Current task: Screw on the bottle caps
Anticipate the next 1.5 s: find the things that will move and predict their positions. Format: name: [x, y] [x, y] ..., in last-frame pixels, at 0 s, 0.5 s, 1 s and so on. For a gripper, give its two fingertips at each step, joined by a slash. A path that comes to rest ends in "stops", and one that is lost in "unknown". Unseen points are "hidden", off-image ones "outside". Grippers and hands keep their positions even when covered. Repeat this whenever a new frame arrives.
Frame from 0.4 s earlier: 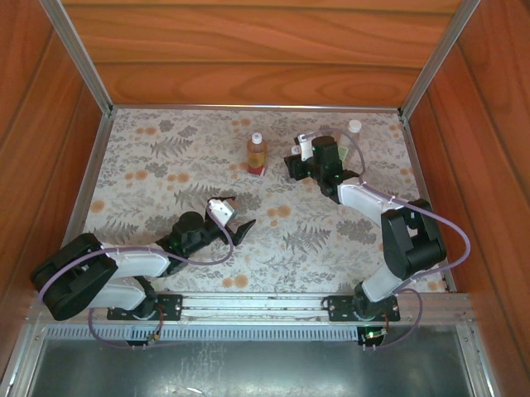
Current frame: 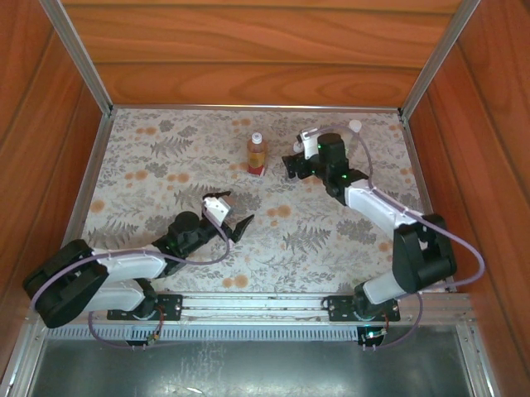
robot's left gripper: [231, 192]/[252, 214] [173, 166]/[205, 179] [134, 183]/[165, 185] [135, 179]/[164, 177]
robot's right gripper: [284, 158]/[309, 148] [314, 179]/[343, 172] [342, 179]/[370, 181] [341, 173]/[368, 175]

